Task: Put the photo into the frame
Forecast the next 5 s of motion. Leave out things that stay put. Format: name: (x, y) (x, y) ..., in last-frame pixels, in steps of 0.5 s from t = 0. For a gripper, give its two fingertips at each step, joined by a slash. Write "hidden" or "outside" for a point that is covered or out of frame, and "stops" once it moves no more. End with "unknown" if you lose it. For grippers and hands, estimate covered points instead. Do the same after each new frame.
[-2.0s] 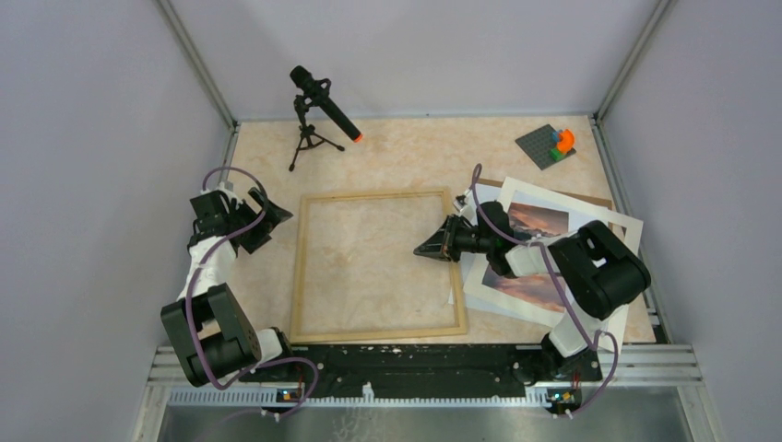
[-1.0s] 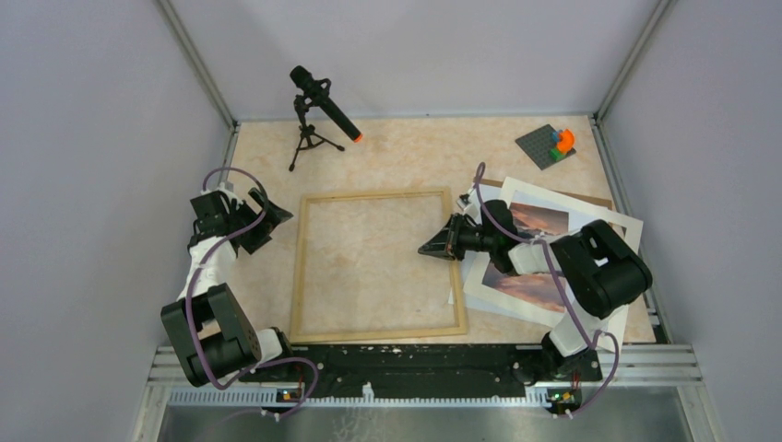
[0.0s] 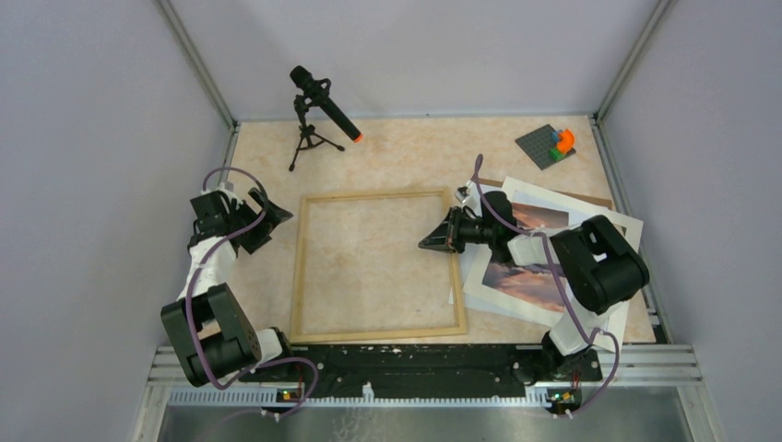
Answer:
robot's left gripper: (272, 236)/(291, 215) (272, 236)/(291, 215) (272, 236)/(291, 215) (272, 236)/(291, 215) (272, 236)/(291, 215) (272, 235)/(291, 215) (285, 243)/(302, 222) (298, 247)/(312, 226) stops

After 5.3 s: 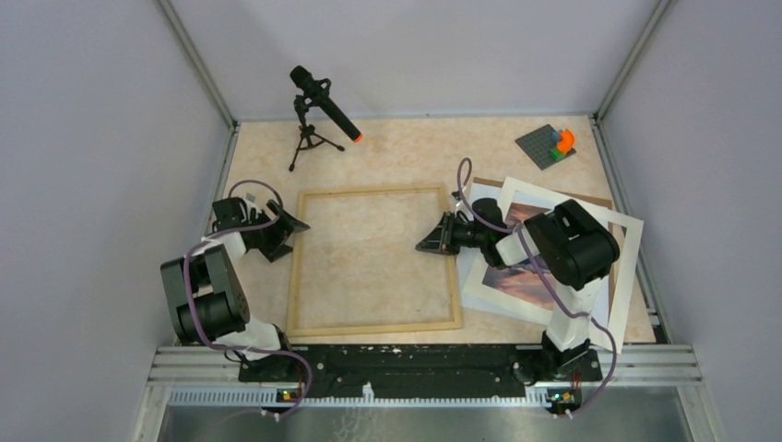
robot's left gripper: (294, 247)/(308, 227) (292, 247)/(304, 237) (292, 247)/(300, 241) (292, 247)/(299, 242) (292, 246)/(299, 242) (292, 247)/(304, 238) (293, 247)/(308, 236) (292, 248)/(309, 234) (285, 247)/(308, 230) stops
robot's right gripper: (416, 246)/(417, 246) (414, 245)/(415, 245) (414, 244)/(416, 245) (422, 237)/(430, 238) (438, 246)/(448, 246) (444, 247)/(449, 247) (438, 251)/(443, 251) (431, 242)/(443, 241) (432, 212)/(446, 212) (430, 219)/(442, 218) (434, 227)/(453, 224)

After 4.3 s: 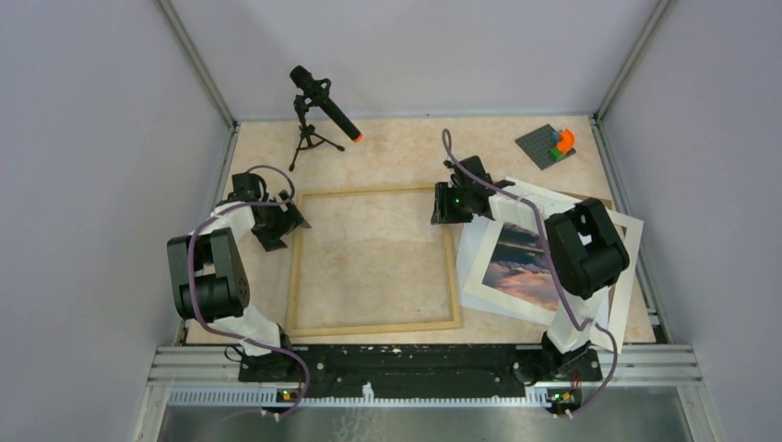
wooden picture frame: (373, 259) (373, 259) (373, 259) (368, 256) (361, 251) stops
robot's left gripper: (288, 244)/(309, 227) (289, 242)/(311, 225) (287, 243)/(310, 227) (290, 236)/(311, 216) (260, 213)/(285, 192) (409, 215)/(432, 213) (472, 264)/(494, 270) (467, 267)/(491, 268) (467, 270)/(489, 266) stops
robot's right gripper: (433, 221)/(445, 221) (430, 222)/(445, 221) (442, 252)/(461, 250) (427, 243)/(444, 244) (437, 232)/(457, 233) (511, 236)/(532, 247) (532, 254)/(549, 270) (526, 252)/(543, 266) (500, 247)/(503, 249) (491, 252)/(492, 252) (491, 250)/(492, 251)

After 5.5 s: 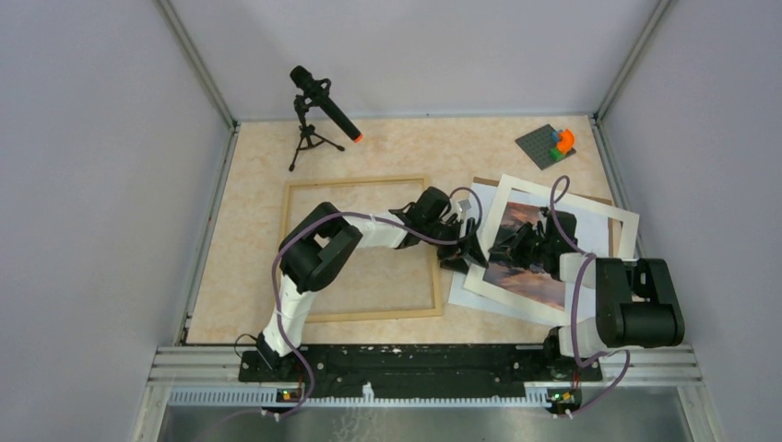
cream mat board: (555, 255) (555, 252) (553, 252) (552, 249) (547, 237) (545, 237) (546, 241) (546, 243) (546, 245) (546, 246) (515, 219)
robot's left gripper: (472, 272)/(488, 265) (481, 266)/(488, 262) (480, 269)/(482, 268) (480, 262)/(480, 262) (476, 245)/(476, 245) (475, 255)/(475, 255) (477, 256)/(477, 256) (477, 257)/(477, 257) (477, 257)/(477, 257) (476, 257)/(476, 257) (438, 211)/(465, 227)
robot's right gripper: (491, 249)/(492, 250) (491, 249)/(491, 250) (492, 249)/(493, 250) (496, 225)/(514, 235) (504, 197)/(534, 208) (496, 178)/(526, 185) (500, 182)/(520, 183) (502, 188)/(519, 188) (503, 190)/(515, 190) (512, 191)/(512, 191) (519, 167)/(519, 167)

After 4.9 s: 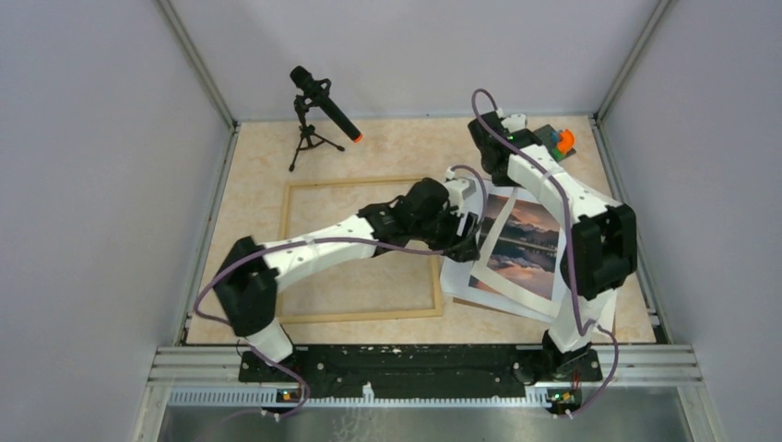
cream mat board: (547, 243) (425, 153) (352, 214) (356, 238) (357, 244) stops
robot's left gripper: (458, 244)/(478, 254) (342, 146)/(376, 176) (321, 143)/(361, 170) (338, 154)/(380, 176) (341, 154)/(383, 175) (346, 155)/(387, 176) (353, 168)/(392, 185) (433, 258)/(456, 261) (446, 270)/(469, 272) (442, 262)/(471, 266) (448, 273)/(466, 268)
robot's right gripper: (519, 182)/(519, 182) (431, 122)/(431, 122) (394, 161)/(394, 161) (414, 206)/(414, 206) (412, 208)/(412, 208) (412, 209)/(418, 212) (433, 197)/(456, 199) (484, 253)/(508, 261) (504, 257)/(523, 271) (507, 252)/(524, 268) (506, 249)/(524, 265)

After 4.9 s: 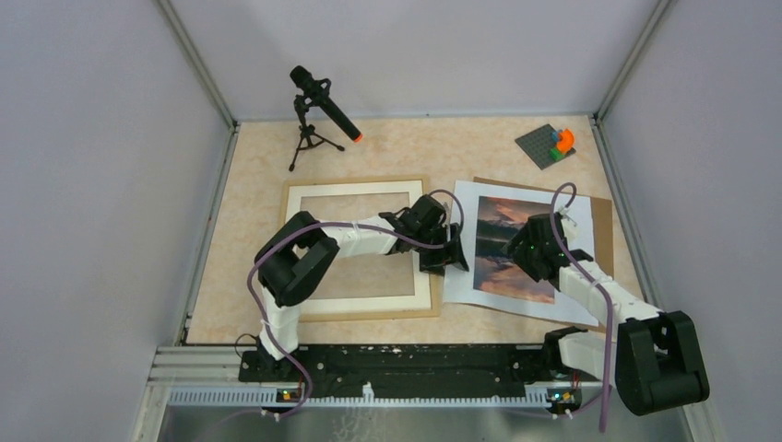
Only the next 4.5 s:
landscape photo with white border: (522, 250) (525, 249) (525, 249) (525, 249) (497, 230) (345, 177) (301, 193) (348, 245) (367, 261) (371, 261)
robot's left gripper: (447, 274)/(468, 269) (461, 266)/(475, 259) (464, 257)/(478, 249) (459, 262)/(467, 258) (461, 244)/(461, 244) (298, 168)/(298, 168) (283, 169)/(283, 169) (422, 238)/(422, 238) (435, 267)/(453, 281) (405, 205)/(431, 221)
robot's right gripper: (507, 250)/(524, 265) (506, 249)/(523, 264) (506, 249)/(524, 263) (506, 249)/(524, 263) (515, 221)/(540, 232) (510, 186)/(537, 194) (494, 194)/(519, 203) (468, 204)/(482, 220) (460, 214)/(470, 230) (438, 242)/(447, 249)

